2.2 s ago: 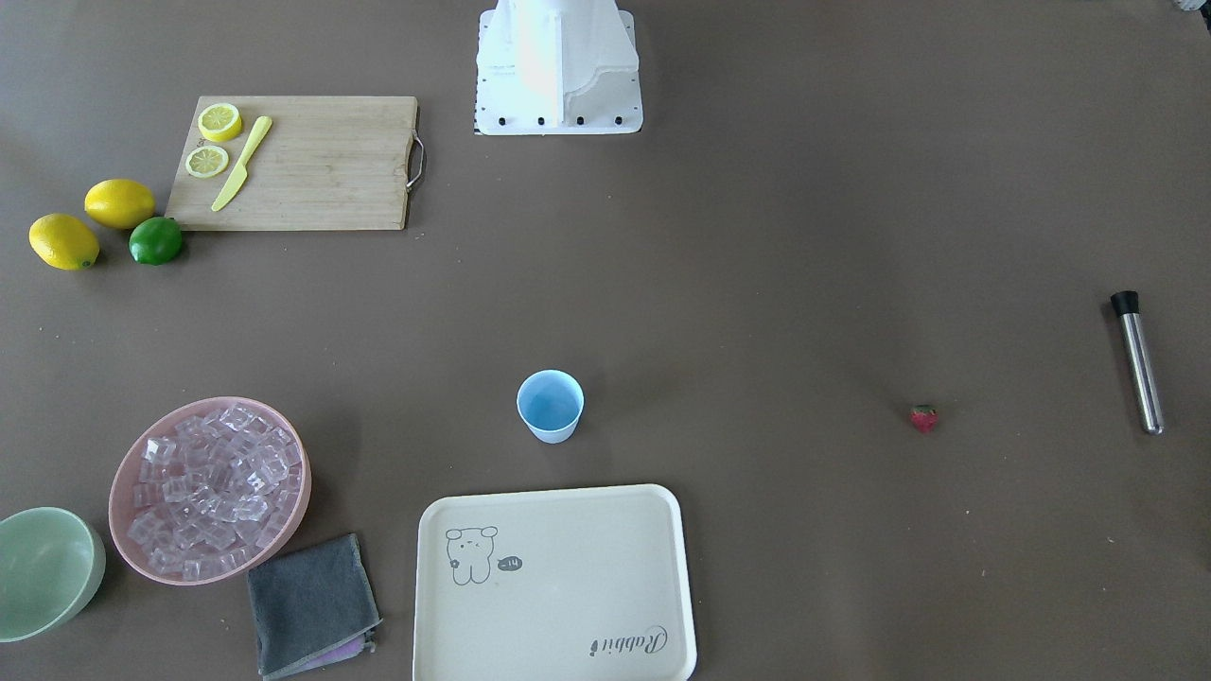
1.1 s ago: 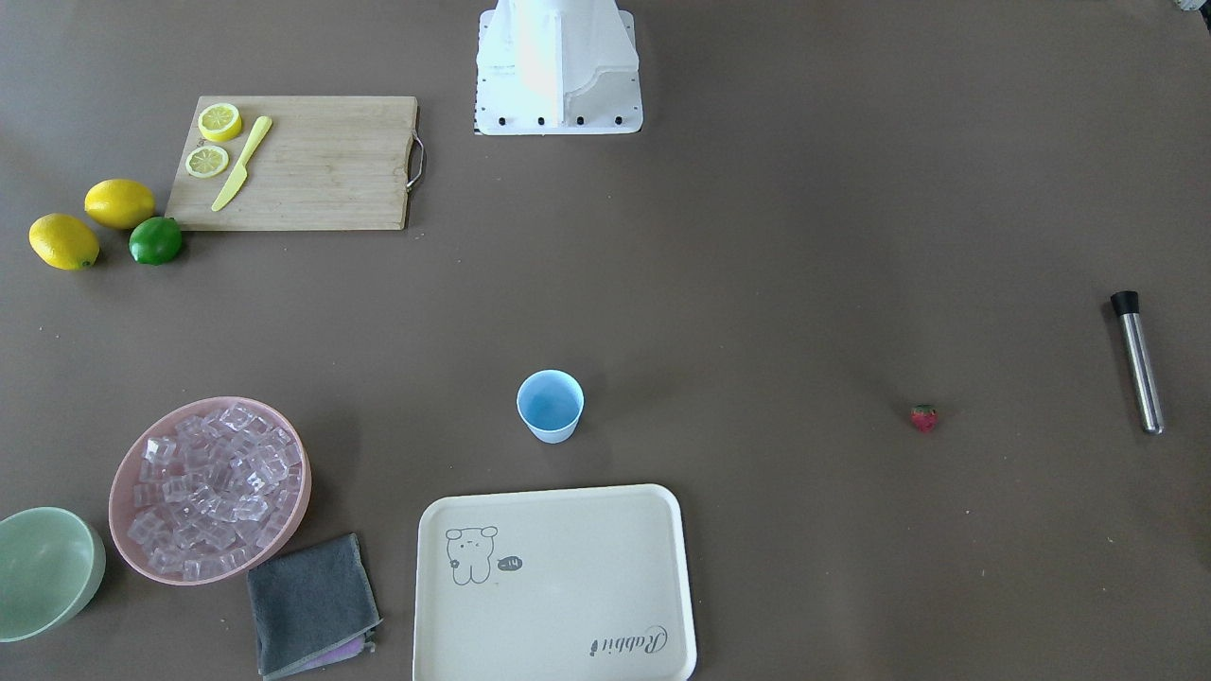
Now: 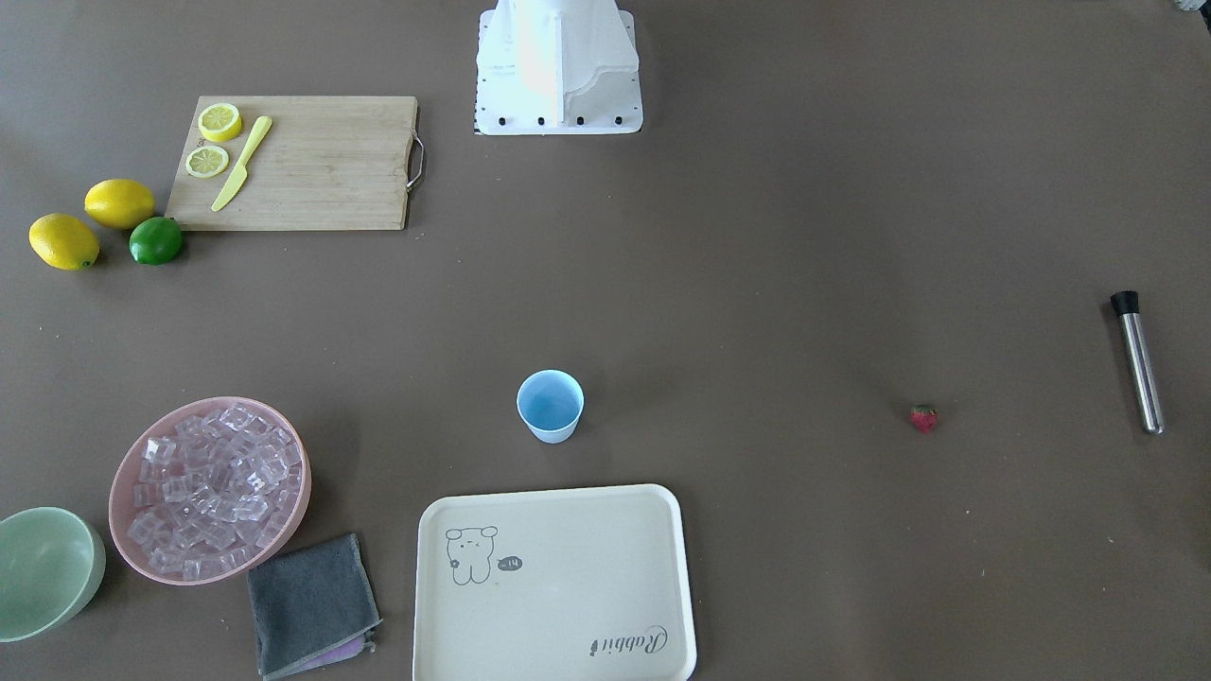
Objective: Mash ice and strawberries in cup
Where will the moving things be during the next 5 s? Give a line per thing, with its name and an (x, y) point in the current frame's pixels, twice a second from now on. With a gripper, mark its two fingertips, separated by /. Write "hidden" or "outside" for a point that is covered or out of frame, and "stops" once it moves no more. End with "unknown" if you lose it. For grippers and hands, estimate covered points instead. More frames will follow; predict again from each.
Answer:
robot's right gripper: outside outside outside (67, 401)/outside (171, 455)/(68, 497) (209, 477)/(121, 517) (229, 472)/(155, 509) (228, 475)/(168, 506) (230, 473)/(171, 503) (234, 472)/(179, 501) (239, 473)/(183, 504)

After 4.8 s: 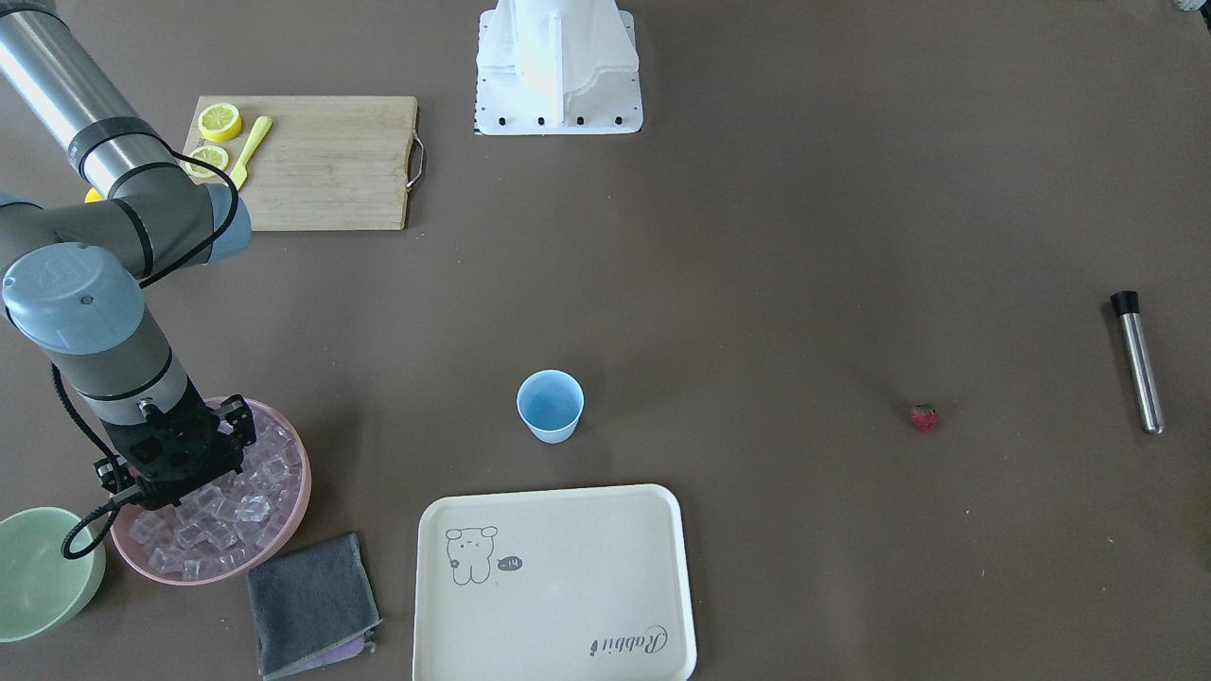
clear ice cube: (199, 486) hidden hidden hidden hidden (213, 494) (320, 460) (426, 426) (508, 401) (532, 400) (541, 411)
robot's right gripper: (237, 472)/(182, 502) (238, 475)/(182, 505) (236, 481)/(180, 511) (225, 492)/(197, 507) (208, 498)/(181, 512) (206, 497)/(176, 510) (329, 468)/(300, 479) (459, 429)/(434, 439) (525, 394)/(502, 402) (546, 403)/(523, 411) (555, 412)/(532, 420)

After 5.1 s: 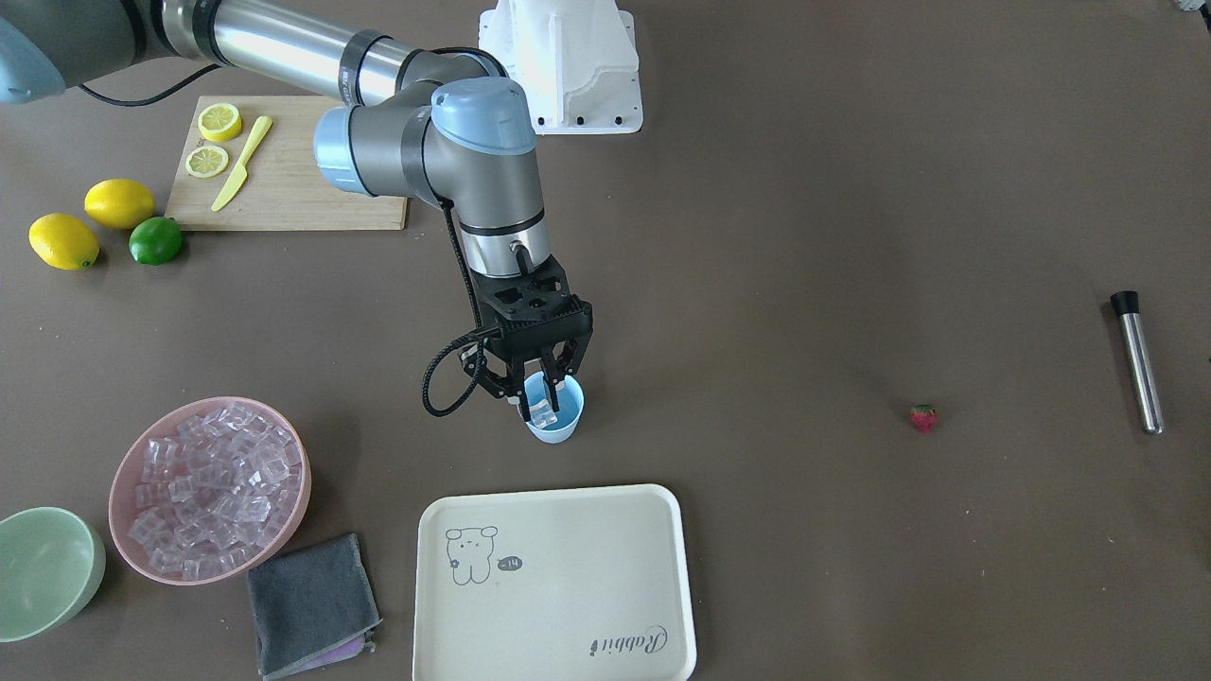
robot's left gripper: outside outside outside outside outside outside outside outside outside outside/(1195, 352) outside/(1194, 352)
robot's right gripper: (556, 411)/(533, 419) (558, 409)/(534, 418) (581, 389)/(518, 412) (541, 393)/(462, 424) (382, 435)/(293, 464) (275, 460)/(181, 484) (239, 472)/(145, 492) (237, 480)/(147, 500) (236, 495)/(144, 506) (255, 504)/(164, 511) (267, 507)/(178, 510)

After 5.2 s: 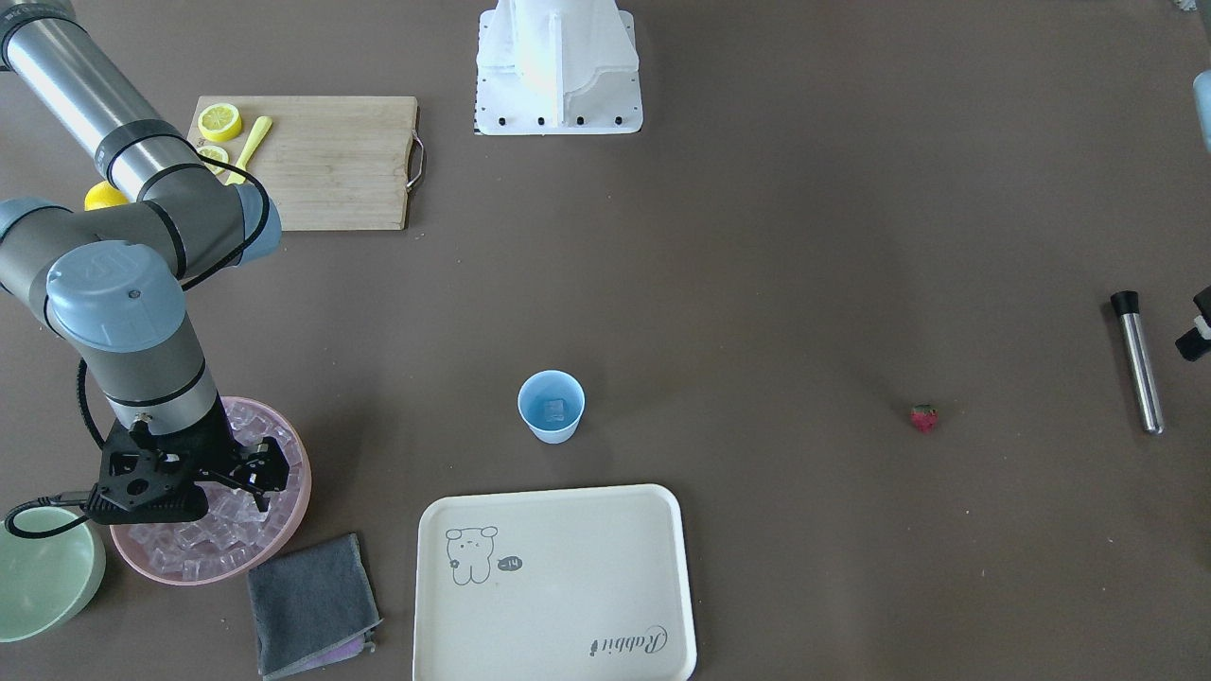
clear ice cube: (223, 509) (223, 509) (223, 510) (221, 514) (218, 517) (219, 518) (222, 518) (224, 518) (222, 520) (216, 523) (252, 517)
robot's left gripper: outside/(1193, 352) outside/(1184, 353) outside/(1182, 352) outside/(1179, 353) outside/(1179, 354) outside/(1179, 353) outside/(1178, 354) outside/(1177, 354) outside/(1177, 354) outside/(1168, 354) outside/(1165, 345)
robot's right gripper: (264, 508)/(177, 511) (263, 511)/(179, 513) (252, 514)/(198, 516) (243, 516)/(208, 517) (219, 520)/(217, 520) (243, 516)/(184, 518) (262, 507)/(175, 510) (265, 505)/(189, 507) (240, 513)/(216, 514) (227, 514)/(202, 515) (236, 503)/(210, 505)

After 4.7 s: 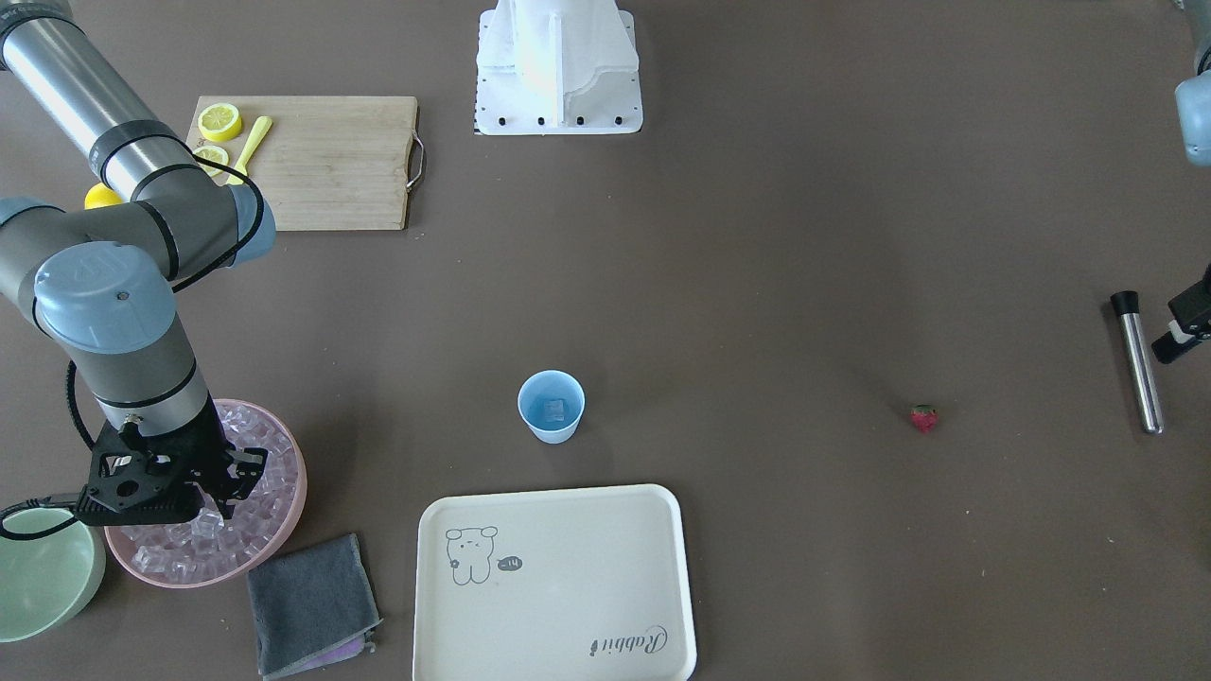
clear ice cube: (214, 524) (272, 513) (374, 487) (473, 458) (521, 440) (535, 428) (550, 416) stops
robot's left gripper: outside/(1166, 352) outside/(1166, 343) outside/(1166, 343) outside/(1167, 344) outside/(1170, 349) outside/(1178, 351) outside/(1184, 350) outside/(1185, 350) outside/(1187, 356) outside/(1194, 355) outside
robot's right gripper: (223, 509)/(198, 511) (260, 504)/(233, 507) (405, 478)/(379, 485) (501, 444)/(477, 452) (553, 429)/(532, 438) (567, 417)/(547, 425) (568, 407)/(548, 416) (559, 405)/(540, 413) (579, 385)/(526, 410) (570, 384)/(497, 421) (466, 428)/(380, 464)

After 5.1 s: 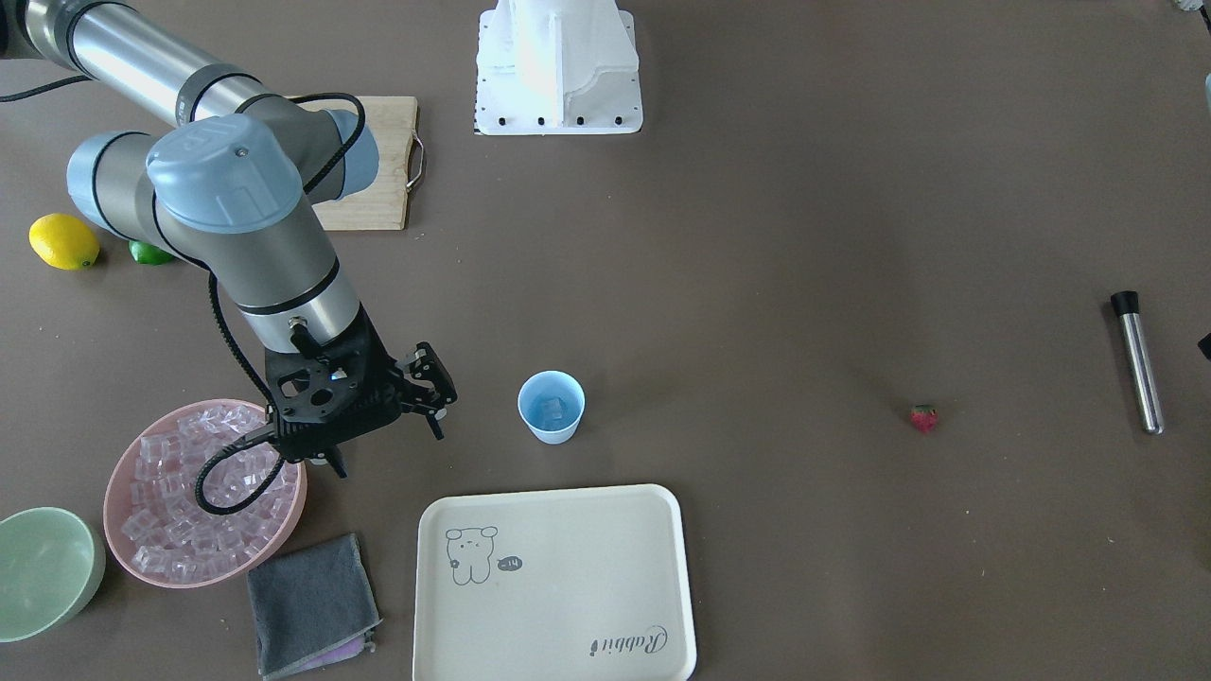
robot's right gripper: (446, 435)/(359, 470) (347, 448)/(257, 478) (261, 438)/(169, 460) (267, 423)/(181, 455) (273, 446)/(192, 481) (271, 456)/(200, 487) (273, 452)/(191, 487) (268, 449)/(192, 481) (251, 454)/(211, 471) (224, 466)/(223, 466) (210, 472)/(208, 473)

